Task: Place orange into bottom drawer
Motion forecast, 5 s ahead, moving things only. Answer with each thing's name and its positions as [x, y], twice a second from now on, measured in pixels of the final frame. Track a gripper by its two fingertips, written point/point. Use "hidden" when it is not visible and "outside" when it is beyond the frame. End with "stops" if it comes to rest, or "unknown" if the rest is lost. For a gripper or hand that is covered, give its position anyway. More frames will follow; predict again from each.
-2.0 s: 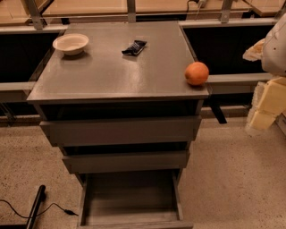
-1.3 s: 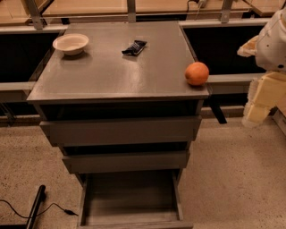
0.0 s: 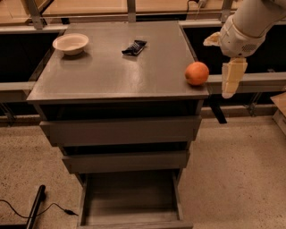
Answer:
orange: [197, 73] [197, 73] [197, 73] [197, 75] [198, 76] [195, 76] [195, 75] [198, 73] [197, 77] [194, 79] [182, 99]
robot gripper: [204, 43]/[227, 96] [197, 46]/[220, 94] [192, 48]/[215, 93] [190, 57]/[206, 91] [188, 65]/[198, 88] [185, 66]/[195, 88] [185, 64]/[194, 87] [190, 60]/[196, 88] [190, 60]/[191, 94] [186, 63]/[187, 96] [176, 83]/[174, 114]

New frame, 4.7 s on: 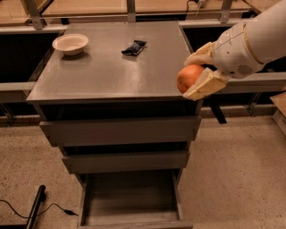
orange: [193, 80] [177, 108] [160, 136] [152, 151] [139, 172] [139, 172] [138, 176] [135, 188] [131, 199] [127, 203] [125, 202]
robot gripper: [185, 64]/[185, 96] [171, 92]/[169, 123] [158, 121]/[152, 150] [151, 137]/[144, 163] [139, 158]/[132, 182] [138, 159]/[132, 182] [136, 163]/[131, 186] [134, 176]/[130, 198] [130, 189]/[126, 209] [126, 192]/[122, 211] [124, 192]/[119, 210]

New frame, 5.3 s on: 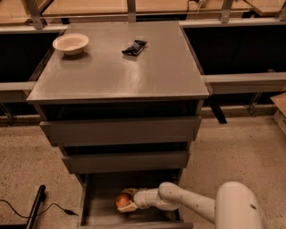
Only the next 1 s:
orange: [123, 201] [122, 204] [122, 207]
robot gripper: [122, 191]/[118, 209] [125, 189]/[119, 214] [127, 187]/[120, 220]

